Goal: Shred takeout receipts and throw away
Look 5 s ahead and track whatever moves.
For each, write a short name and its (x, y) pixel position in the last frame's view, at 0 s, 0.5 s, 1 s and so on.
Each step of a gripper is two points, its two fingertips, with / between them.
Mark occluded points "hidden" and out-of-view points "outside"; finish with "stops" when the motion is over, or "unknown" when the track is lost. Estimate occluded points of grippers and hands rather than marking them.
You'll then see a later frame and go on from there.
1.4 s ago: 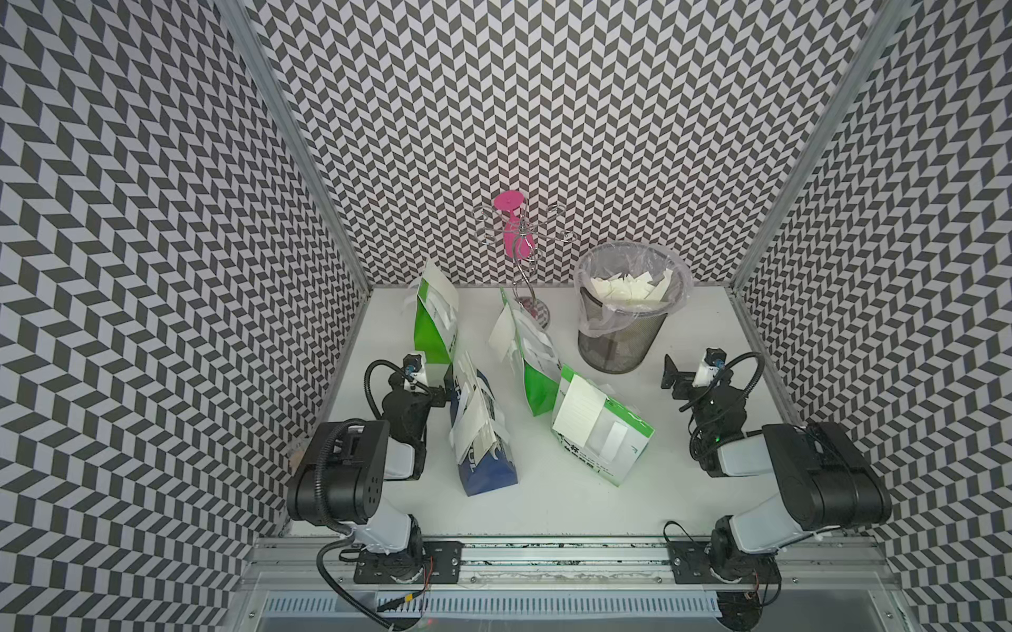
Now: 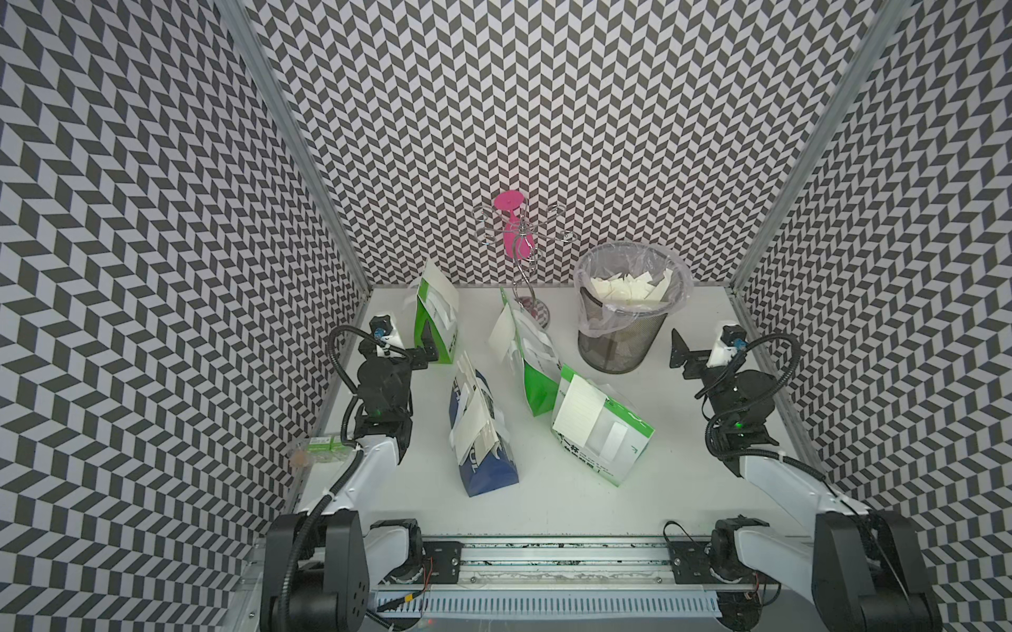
white paper receipt: (579, 411) (579, 411) (579, 411) (579, 409) (581, 405) (582, 403) (580, 401) (582, 397) (582, 398) (585, 386) (588, 374)
robot's left gripper: (382, 326)/(425, 322) (398, 278)/(444, 286) (506, 310)/(535, 339) (552, 361)/(572, 396) (564, 378)/(578, 406) (573, 377)/(585, 400) (582, 377)/(589, 391) (589, 381)/(592, 389) (594, 380)/(595, 381) (599, 376)/(599, 377) (599, 364)/(599, 365)
robot's right gripper: (673, 331)/(716, 326) (670, 306)/(712, 289) (632, 356)/(656, 326) (611, 412)/(622, 388) (612, 404)/(615, 399) (613, 401)/(613, 399) (613, 399)/(614, 398) (612, 398)/(613, 396) (612, 397)/(613, 396) (614, 392)/(614, 392) (613, 397)/(619, 387)

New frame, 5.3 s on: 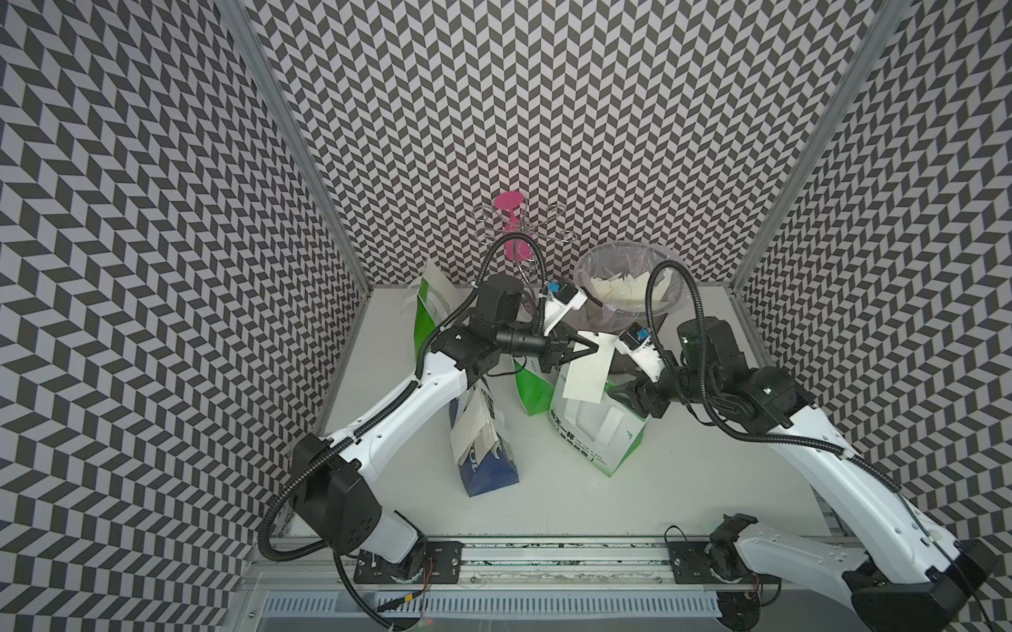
white paper receipt: (590, 367) (593, 335) (597, 303) (596, 299) (595, 300) (594, 297) (593, 293) (594, 287) (593, 269) (583, 266) (592, 272)
robot's left gripper: (597, 348)/(598, 348) (598, 304)/(598, 305) (606, 280)/(606, 281) (605, 281)/(605, 282) (603, 280)/(604, 281) (603, 279)/(603, 280) (604, 267)/(605, 268) (603, 267)/(604, 268) (598, 255)/(598, 256) stops
robot's right gripper: (608, 393)/(622, 372) (619, 322)/(633, 299) (611, 285)/(616, 269) (607, 267)/(608, 263) (606, 272)/(607, 266) (603, 270)/(603, 270) (604, 258)/(604, 258) (608, 254)/(608, 254) (630, 249)/(630, 249) (630, 258)/(646, 249) (617, 273)/(630, 256)

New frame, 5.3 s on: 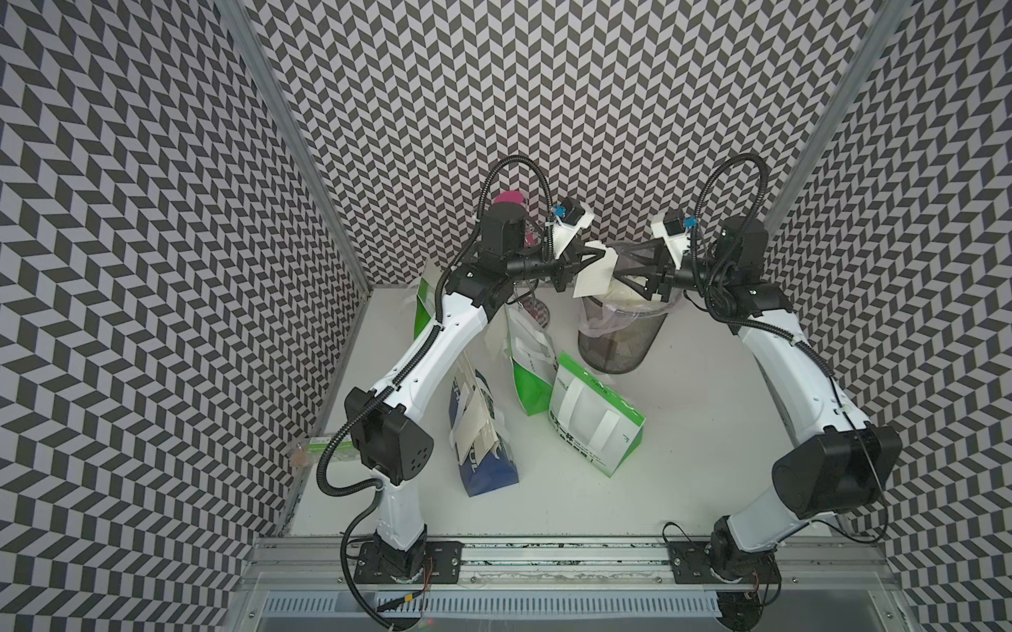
white paper receipt: (595, 270) (594, 273) (593, 275) (597, 277) (607, 278) (631, 261) (621, 265) (618, 265) (614, 265) (608, 272) (607, 275)
robot's right gripper: (615, 273)/(622, 252) (609, 269)/(610, 259) (606, 260)/(606, 260) (598, 270)/(598, 270) (616, 255)/(616, 255) (668, 232)/(669, 232) (680, 228)/(680, 228) (648, 237)/(649, 237) (634, 244)/(634, 244) (628, 256)/(628, 255) (624, 256)/(624, 256)

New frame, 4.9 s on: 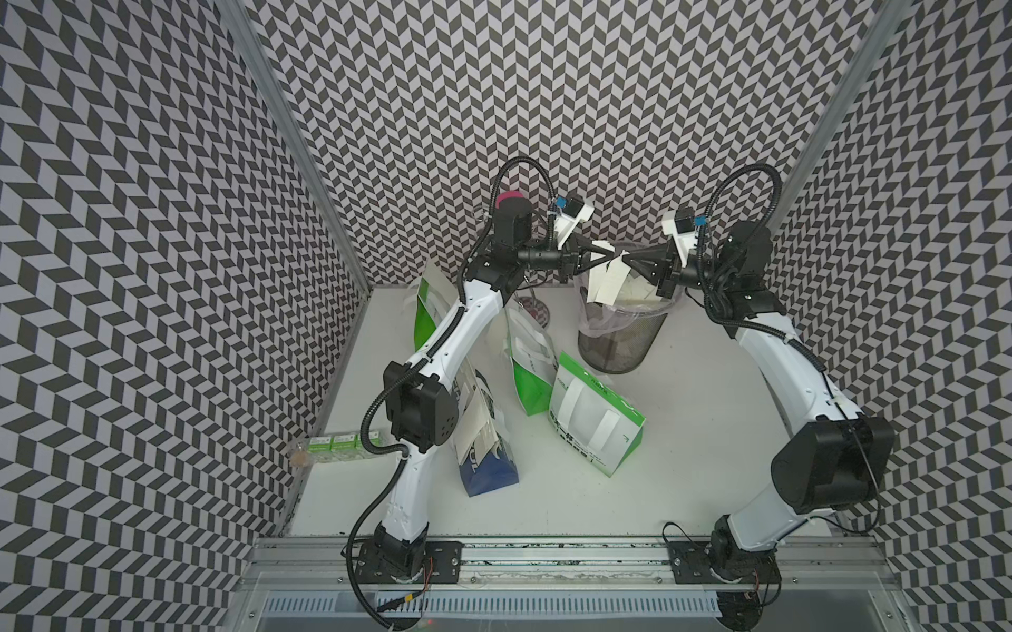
white paper receipt: (607, 275) (608, 275) (609, 275) (609, 273) (610, 270) (615, 261) (619, 257) (617, 259) (615, 259) (614, 256) (616, 246)
robot's right gripper: (624, 257)/(624, 256) (623, 254)/(623, 253) (623, 253)/(623, 253) (621, 250)/(621, 249) (620, 255)/(623, 242) (621, 272)/(621, 254) (608, 267)/(607, 261) (607, 264)/(607, 264) (605, 265)/(605, 265) (603, 267)/(603, 267) (601, 253)/(601, 253)

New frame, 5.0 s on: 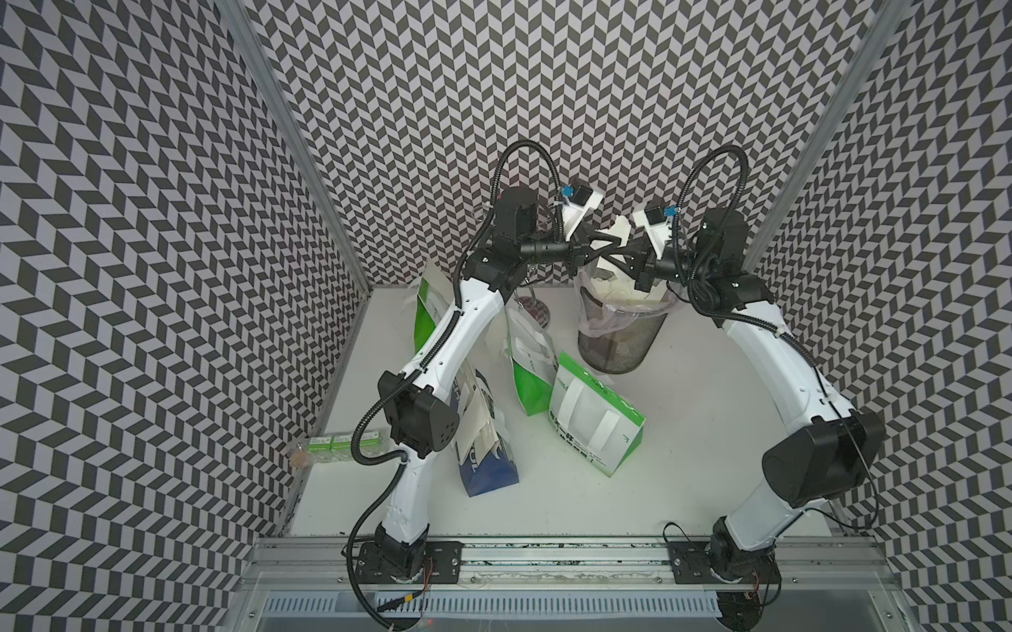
white paper receipt: (617, 245) (622, 237) (622, 240) (628, 242) (627, 256) (630, 274) (628, 287) (628, 289) hidden hidden hidden
robot's left gripper: (620, 240)/(620, 241) (620, 234)/(621, 234) (606, 235)/(607, 236) (608, 241)/(608, 241) (613, 256)/(620, 260) (603, 247)/(627, 263) (565, 214)/(594, 237) (568, 233)/(597, 254) (532, 249)/(566, 269) (456, 286)/(495, 303) (430, 319)/(467, 331)
robot's right gripper: (601, 252)/(601, 252) (613, 246)/(613, 246) (641, 229)/(641, 229) (670, 218)/(670, 218) (630, 254)/(642, 245) (627, 256)/(649, 241) (631, 250)/(655, 233) (622, 270)/(645, 246) (612, 268)/(633, 245) (550, 313)/(567, 290) (496, 356)/(515, 337)

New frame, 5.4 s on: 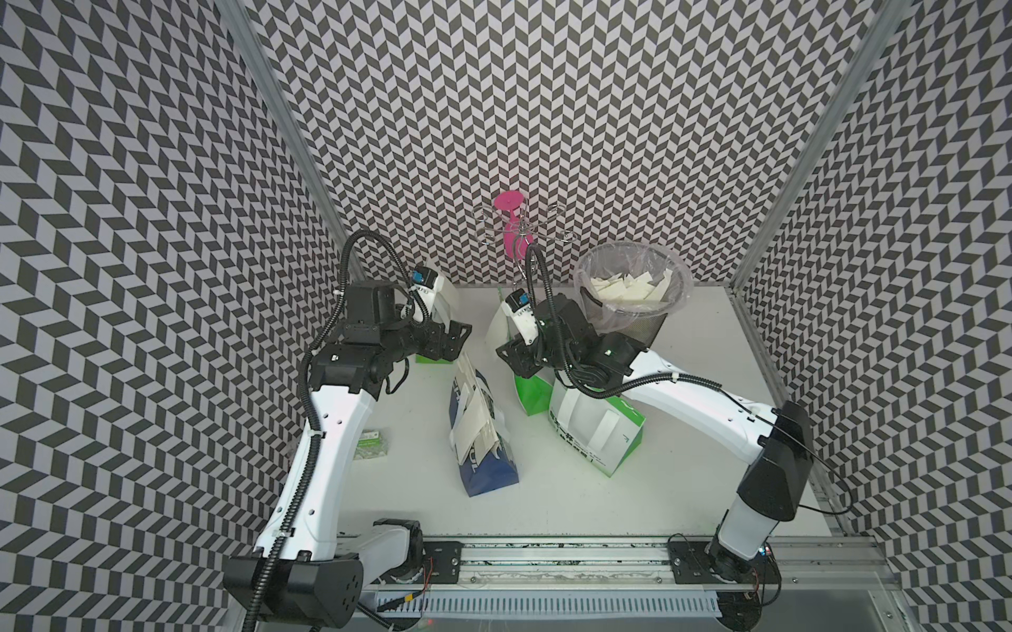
white paper receipt: (498, 332) (494, 328) (495, 325) (496, 325) (496, 325) (496, 326) (495, 327) (497, 328) (502, 321) (515, 299) (528, 276)
robot's left gripper: (432, 316)/(469, 328) (443, 315)/(477, 328) (477, 313)/(505, 331) (482, 304)/(504, 321) (491, 301)/(507, 313) (498, 307)/(504, 312) (503, 303)/(507, 306) (510, 311)/(510, 311) (512, 305)/(512, 305) (514, 292)/(514, 293) (549, 256)/(550, 257)
robot's right gripper: (498, 351)/(514, 339) (515, 337)/(518, 334) (525, 326)/(526, 326) (526, 327)/(526, 327) (526, 327)/(526, 327) (527, 327)/(527, 327) (526, 327)/(526, 327) (527, 327)/(527, 327) (530, 324)/(530, 324) (529, 326)/(539, 320) (574, 262)/(586, 251)

